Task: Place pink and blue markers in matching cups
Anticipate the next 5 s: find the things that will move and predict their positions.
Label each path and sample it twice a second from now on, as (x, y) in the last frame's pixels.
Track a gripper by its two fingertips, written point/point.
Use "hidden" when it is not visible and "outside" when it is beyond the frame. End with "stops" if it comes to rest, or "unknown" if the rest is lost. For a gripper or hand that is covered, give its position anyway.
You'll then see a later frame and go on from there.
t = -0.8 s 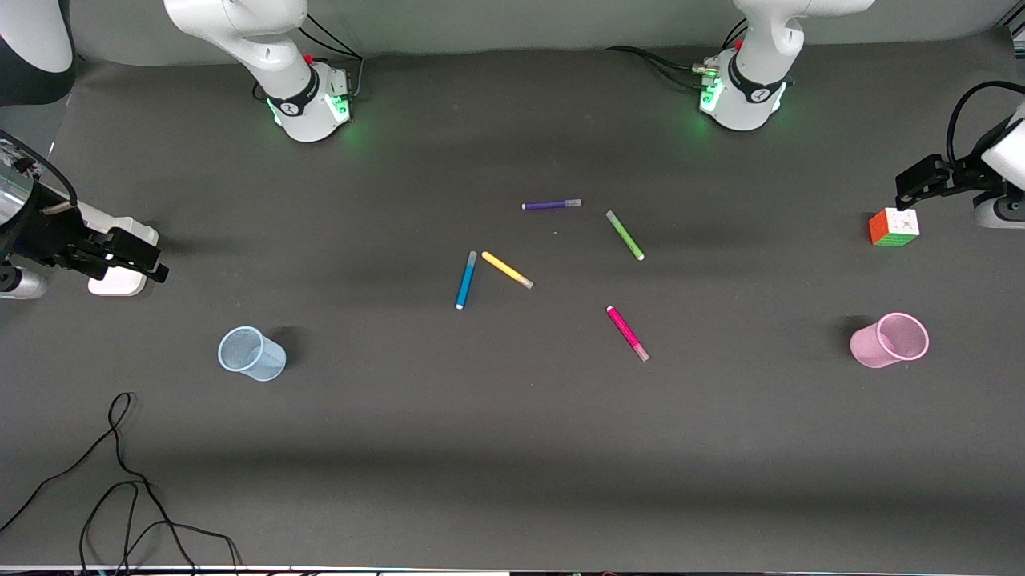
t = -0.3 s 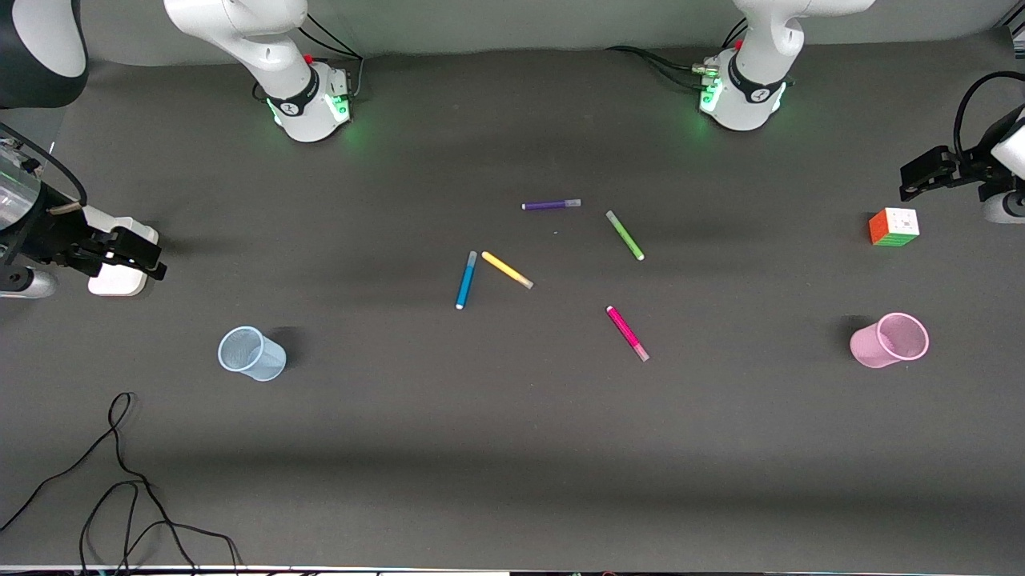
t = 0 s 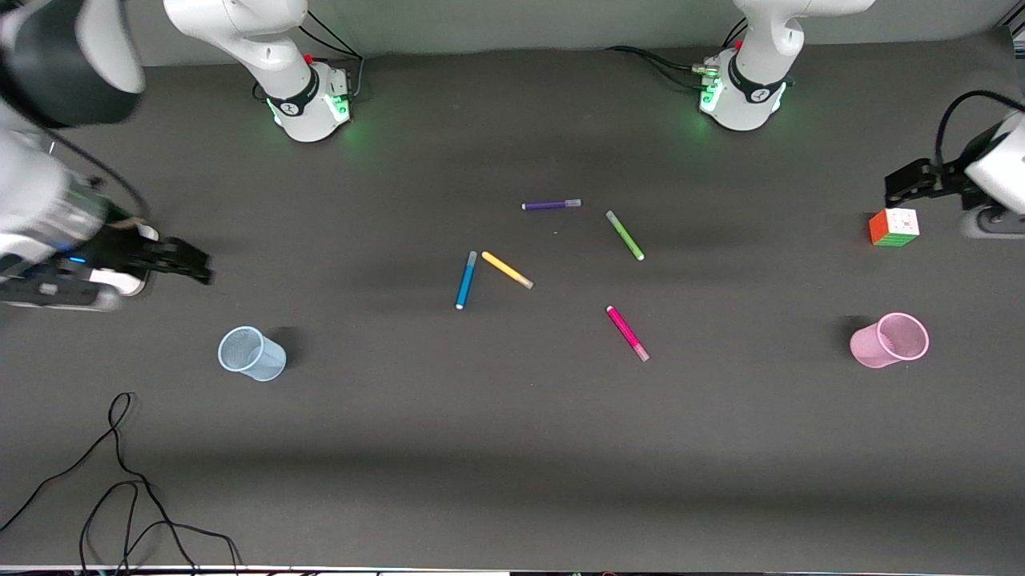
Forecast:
blue marker: (466, 280) (466, 280) (466, 280) (466, 280) (466, 280) (468, 280) (469, 283) (469, 285) (470, 285) (446, 292) (325, 326)
pink marker: (628, 333) (628, 333) (628, 333) (628, 333) (628, 333) hidden hidden hidden hidden (812, 288) (869, 296)
robot's left gripper: (888, 203)/(959, 204) (808, 206)/(871, 214) (708, 248)/(762, 241) (631, 297)/(674, 277) (607, 330)/(641, 306) (598, 319)/(621, 303) (601, 319)/(618, 307) (609, 317)/(616, 312) (665, 299)/(673, 294) (814, 252)/(824, 249) (894, 257)/(903, 255)
robot's right gripper: (150, 276)/(207, 279) (305, 283)/(355, 287) (400, 310)/(440, 317) (430, 296)/(467, 303) (452, 287)/(474, 291) (462, 290)/(467, 291) (457, 295)/(458, 295) (443, 297)/(461, 301) (449, 298)/(476, 304) (458, 302)/(466, 303) (360, 324)/(370, 327)

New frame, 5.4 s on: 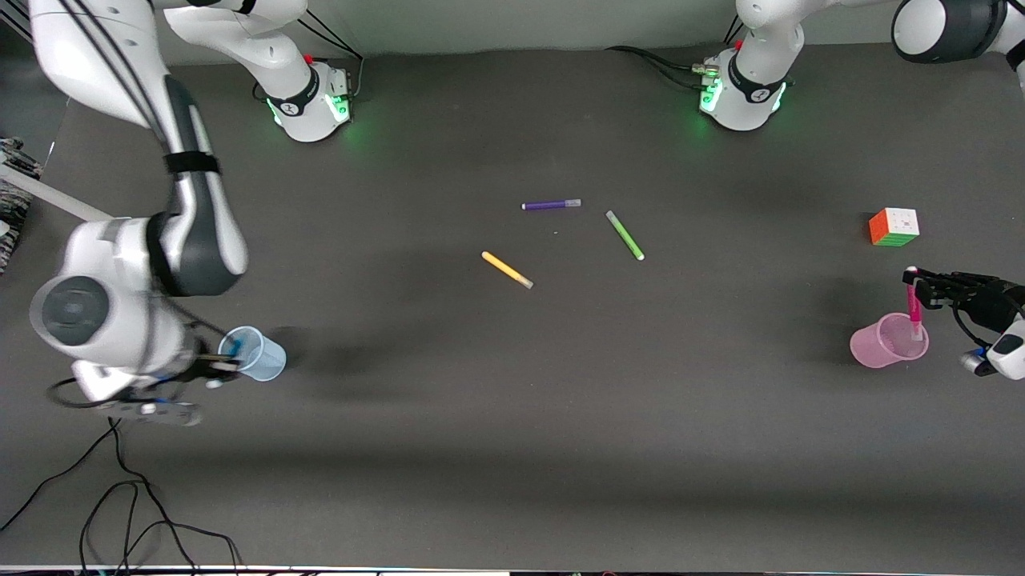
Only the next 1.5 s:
pink marker: (915, 302) (902, 304) (895, 317) (887, 335)
robot's left gripper: (906, 275)/(914, 273) (895, 277)/(902, 275) (890, 285)/(901, 282) (881, 296)/(919, 287)
robot's right gripper: (215, 374)/(227, 376) (194, 390)/(206, 391) (208, 390)/(219, 391) (210, 384)/(231, 385)

